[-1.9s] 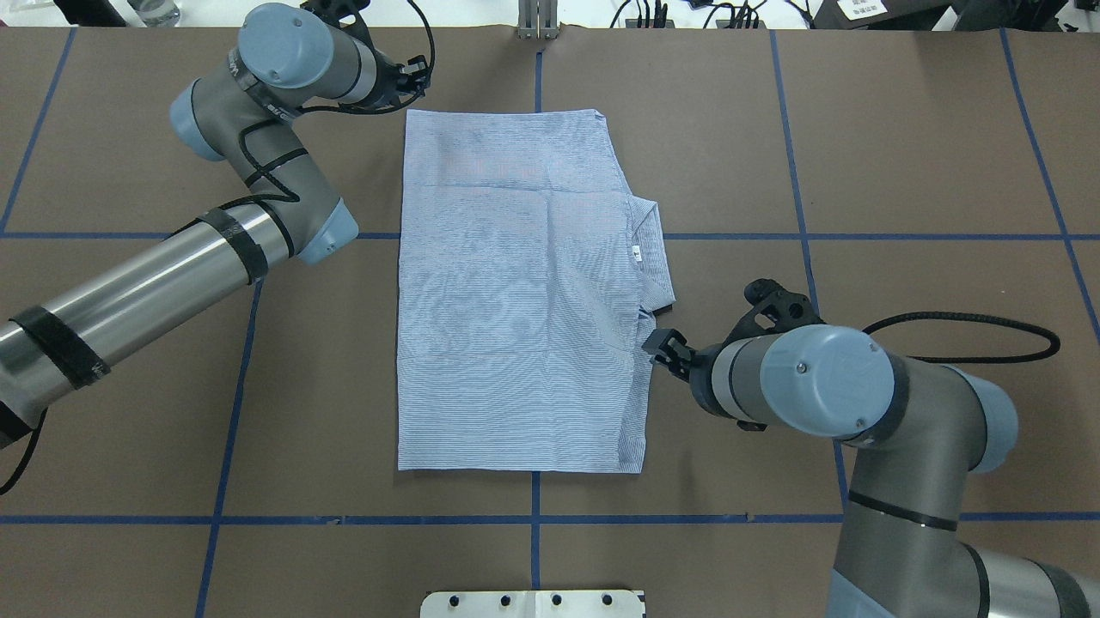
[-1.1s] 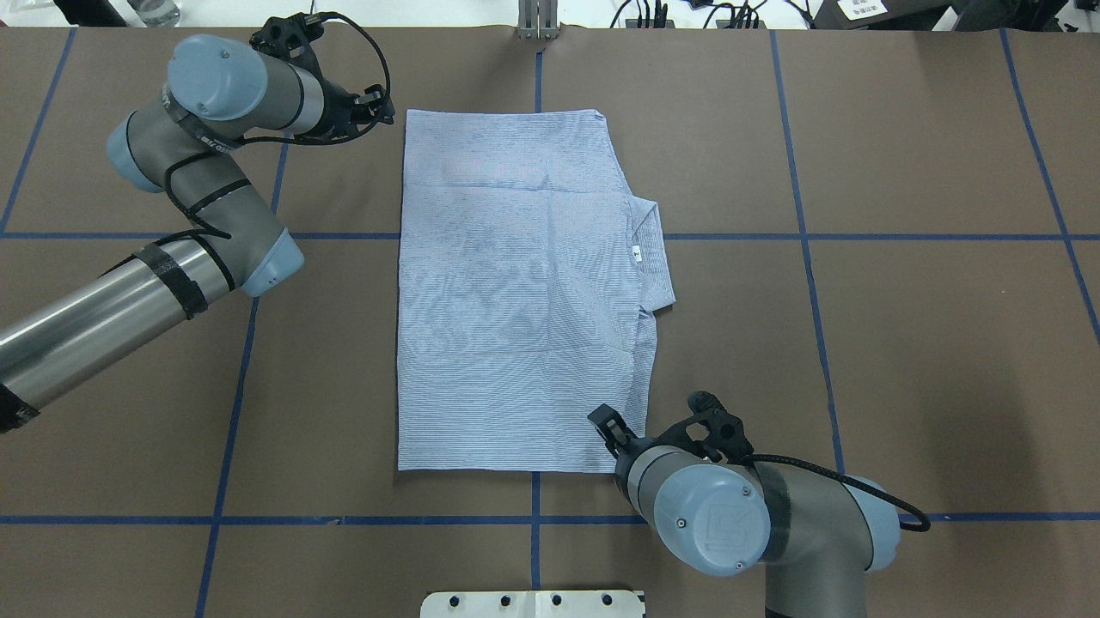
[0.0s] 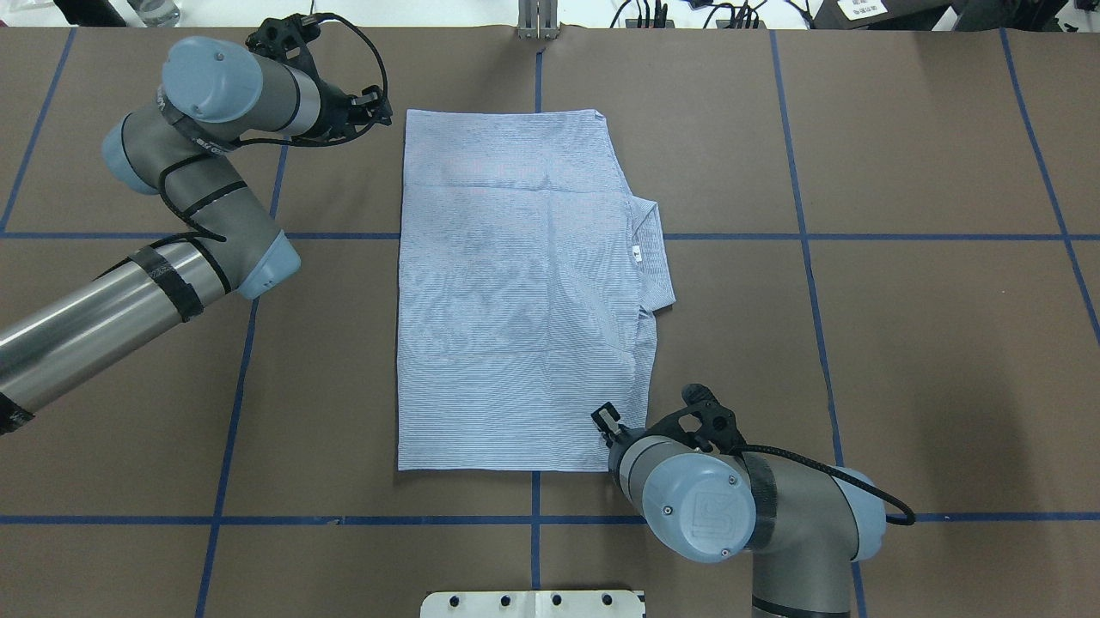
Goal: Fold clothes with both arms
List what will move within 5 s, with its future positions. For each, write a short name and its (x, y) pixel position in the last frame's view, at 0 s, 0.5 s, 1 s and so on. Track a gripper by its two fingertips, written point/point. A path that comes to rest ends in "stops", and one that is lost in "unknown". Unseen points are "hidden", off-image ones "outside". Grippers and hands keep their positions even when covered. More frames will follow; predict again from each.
light blue striped shirt: (522, 294) (522, 294) (526, 299) (529, 305) (531, 309) (531, 309) (531, 309) (531, 309) (531, 313) (531, 308) (533, 256)
robot's left gripper: (358, 132)/(389, 120) (358, 132)/(390, 120) (357, 211)/(386, 194) (355, 351)/(384, 326) (398, 469)/(426, 439) (401, 491)/(429, 462) (400, 495)/(427, 467) (410, 488)/(422, 475) (417, 479)/(418, 479) (404, 445)/(404, 445) (411, 269)/(412, 269)
robot's right gripper: (606, 428)/(628, 458) (616, 442)/(617, 443) (622, 446)/(623, 447) (625, 460)/(626, 461) (629, 462)/(630, 463) (629, 462)/(630, 463) (629, 462)/(630, 463) (629, 462)/(629, 463) (628, 463)/(629, 464) (642, 437)/(642, 439) (651, 303)/(652, 305)

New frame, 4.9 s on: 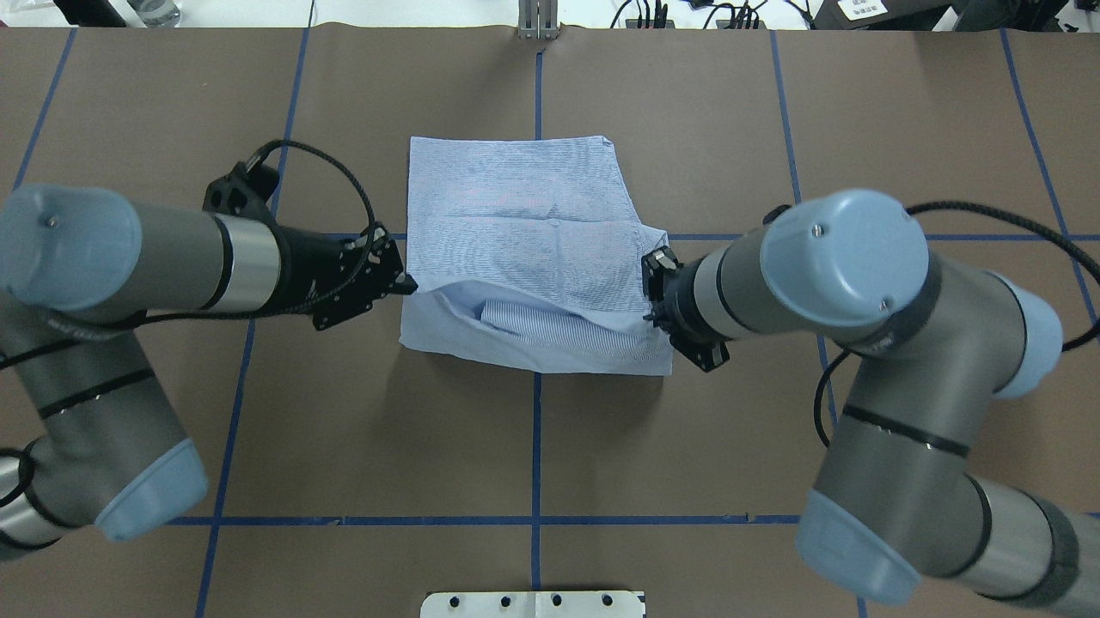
light blue striped shirt: (533, 259) (531, 239) (528, 222) (529, 206) (526, 195) stops
robot's left gripper: (410, 290)/(410, 290) (408, 186)/(409, 185) (418, 145)/(418, 145) (430, 129)/(430, 128) (427, 110)/(434, 104) (397, 91)/(423, 69) (349, 99)/(379, 83) (251, 111)/(285, 109) (117, 120)/(152, 129) outside outside
robot's right gripper: (651, 322)/(652, 323) (638, 220)/(639, 221) (610, 156)/(611, 157) (614, 146)/(615, 147) (616, 126)/(632, 142) (615, 70)/(658, 109) (649, 69)/(699, 104) (749, 90)/(805, 115) (903, 107)/(965, 119) (1064, 134)/outside outside

